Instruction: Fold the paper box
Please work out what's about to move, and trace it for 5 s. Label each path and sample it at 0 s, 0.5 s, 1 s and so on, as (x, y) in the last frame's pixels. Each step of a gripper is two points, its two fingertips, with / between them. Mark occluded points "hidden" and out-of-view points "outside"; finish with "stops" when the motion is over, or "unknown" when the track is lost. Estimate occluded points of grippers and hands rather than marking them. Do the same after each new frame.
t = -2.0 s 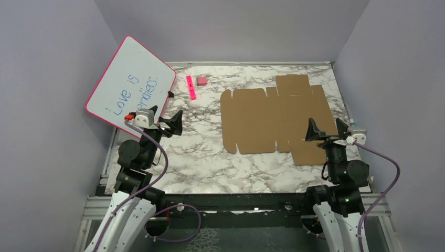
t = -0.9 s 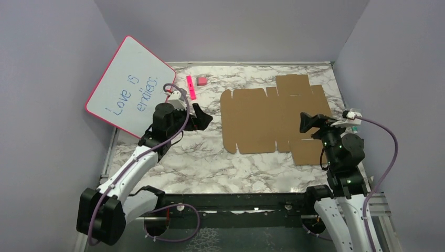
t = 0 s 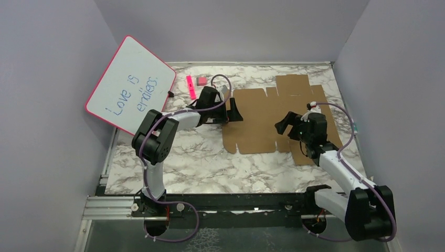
brown cardboard box blank: (280, 120) (277, 123) (266, 133) (266, 133) (264, 133) (252, 137) (250, 138) (250, 138) (249, 139) (248, 141) (243, 150)
robot's left gripper: (229, 121)/(243, 119) (226, 137)/(240, 137) (225, 157)/(240, 160) (217, 112)/(234, 114) (216, 131)/(232, 133) (210, 156)/(226, 158) (195, 121)/(213, 118) (199, 100)/(212, 99) (209, 103)/(214, 103) (209, 104)/(209, 104) (200, 115)/(200, 115)
robot's right gripper: (277, 124)/(293, 129) (270, 124)/(285, 129) (265, 123)/(278, 127) (264, 122)/(277, 124) (261, 126)/(273, 129) (243, 129)/(254, 128) (250, 119)/(263, 116) (259, 117)/(274, 116) (261, 116)/(277, 116) (261, 116)/(276, 116) (265, 118)/(282, 119)

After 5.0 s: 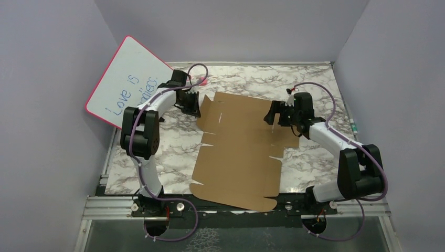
brown cardboard box blank: (243, 150) (238, 155) (237, 162) (236, 161) (235, 159) (235, 159) (235, 160) (238, 162) stops
robot's left gripper: (200, 115)/(200, 115) (193, 122)/(193, 122) (189, 132)/(190, 132) (184, 109)/(195, 108) (190, 111)/(201, 110) (191, 112)/(201, 110) (193, 113)/(204, 111) (198, 113)/(208, 111) (196, 112)/(208, 110) (193, 110)/(204, 106) (201, 107)/(204, 106)
robot's right gripper: (266, 118)/(282, 119) (279, 119)/(295, 123) (277, 124)/(291, 128) (273, 114)/(286, 117) (269, 102)/(281, 105) (262, 104)/(269, 106) (263, 107)/(265, 107) (259, 104)/(261, 104) (264, 108)/(265, 107) (263, 104)/(263, 104) (262, 104)/(263, 104)

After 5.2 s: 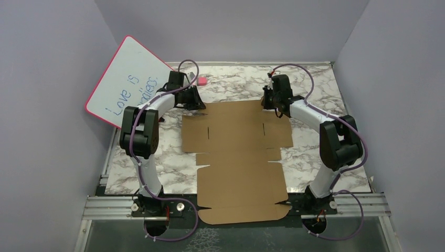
robot's left gripper: (203, 107)/(205, 107) (211, 102)/(213, 102) (211, 107)/(214, 108) (193, 100)/(207, 101) (179, 132)/(194, 130) (183, 149)/(197, 144) (195, 158)/(209, 155) (201, 157)/(215, 154) (200, 155)/(215, 152) (196, 153)/(211, 150) (202, 151)/(216, 147)
robot's right gripper: (262, 104)/(262, 104) (262, 107)/(264, 107) (262, 107)/(265, 107) (266, 100)/(278, 100) (271, 121)/(285, 123) (271, 138)/(284, 142) (268, 146)/(278, 149) (267, 146)/(273, 148) (261, 145)/(270, 147) (257, 136)/(267, 135) (254, 148)/(263, 148)

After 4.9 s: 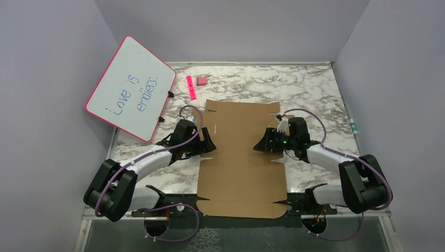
robot's left gripper: (201, 151)/(216, 147) (203, 151)/(216, 148) (206, 151)/(219, 148) (220, 147)/(233, 145) (209, 141)/(223, 139) (202, 150)/(215, 145) (210, 149)/(219, 146) (224, 150)/(233, 149) (208, 132)/(221, 131) (190, 109)/(204, 107) (194, 114)/(204, 113)
robot's right gripper: (254, 147)/(264, 148) (253, 146)/(262, 146) (253, 144)/(262, 145) (253, 144)/(262, 144) (253, 144)/(262, 144) (253, 144)/(262, 144) (253, 144)/(262, 144) (253, 144)/(262, 144) (253, 144)/(262, 144) (252, 134)/(262, 134) (252, 134)/(262, 132)

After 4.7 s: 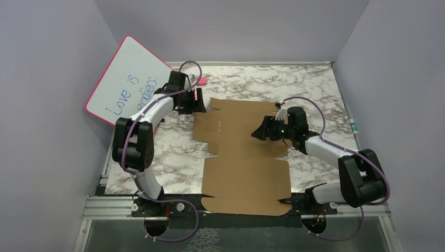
brown cardboard box blank: (246, 156) (246, 156) (246, 157) (240, 152) (239, 151) (240, 151) (237, 153) (238, 151) (241, 149) (246, 143) (248, 139)
robot's left gripper: (192, 112)/(205, 111) (198, 112)/(203, 112) (202, 110)/(202, 110) (200, 101)/(200, 101) (202, 100)/(202, 100) (202, 100)/(202, 100) (202, 100)/(202, 100) (197, 102)/(197, 102) (195, 101)/(196, 101) (199, 97)/(199, 97) (199, 98)/(200, 98)
robot's right gripper: (252, 134)/(262, 134) (251, 130)/(262, 128) (246, 111)/(256, 107) (242, 99)/(249, 90) (246, 98)/(251, 89) (242, 101)/(245, 94) (244, 100)/(244, 99) (246, 97)/(246, 97) (246, 94)/(246, 94) (248, 90)/(248, 90) (247, 89)/(247, 89)

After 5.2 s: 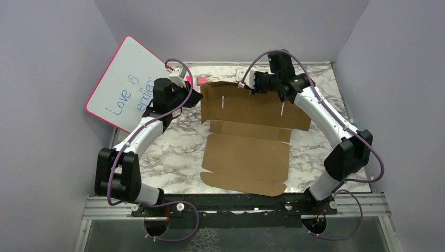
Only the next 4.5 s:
brown cardboard box blank: (249, 137) (250, 144) (248, 150) (244, 155) (244, 155) (244, 154) (244, 148) (243, 141) stops
robot's left gripper: (202, 95)/(203, 95) (210, 108)/(210, 108) (210, 120)/(210, 120) (216, 131)/(216, 131) (209, 127)/(212, 127) (188, 105)/(198, 107) (182, 99)/(190, 101) (181, 95)/(189, 97) (187, 101)/(192, 103) (191, 104)/(191, 104)
robot's right gripper: (246, 85)/(246, 85) (248, 98)/(248, 98) (245, 109)/(245, 109) (243, 117)/(243, 117) (243, 117)/(243, 117) (243, 115)/(243, 115) (239, 105)/(239, 105) (234, 102)/(234, 102) stops

